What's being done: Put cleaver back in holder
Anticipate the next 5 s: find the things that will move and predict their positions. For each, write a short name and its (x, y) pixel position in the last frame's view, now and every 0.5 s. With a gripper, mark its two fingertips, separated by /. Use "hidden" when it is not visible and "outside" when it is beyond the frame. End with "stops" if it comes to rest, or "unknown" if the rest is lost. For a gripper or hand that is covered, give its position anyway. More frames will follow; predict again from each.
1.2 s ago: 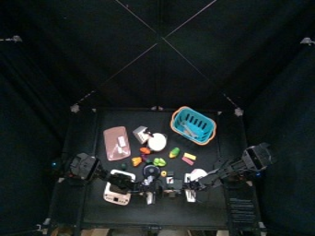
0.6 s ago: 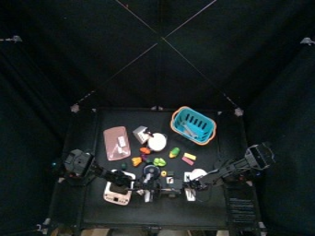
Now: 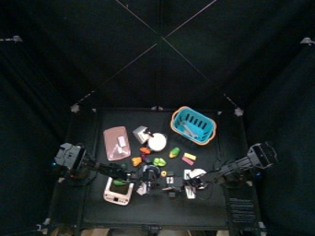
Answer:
toy cleaver: (170, 188) (171, 186) (172, 185) (171, 183) (170, 179) (166, 166) (158, 156) (150, 147) (145, 136) (148, 133) (146, 136)
robot's left gripper: (162, 176)/(162, 187) (158, 168)/(158, 178) (152, 163)/(153, 174) (149, 160)/(150, 171) (147, 159)/(147, 170) (143, 153)/(144, 163) (132, 140)/(134, 149) (125, 133)/(129, 141) (123, 134)/(126, 143) stops
robot's right gripper: (178, 188)/(178, 186) (178, 188)/(178, 185) (176, 184)/(176, 181) (176, 181)/(176, 179) (175, 178)/(175, 175) (171, 169)/(171, 167) (165, 153)/(166, 151) (155, 147)/(156, 145) (149, 140)/(150, 138) (150, 134)/(152, 133) (148, 139)/(150, 138)

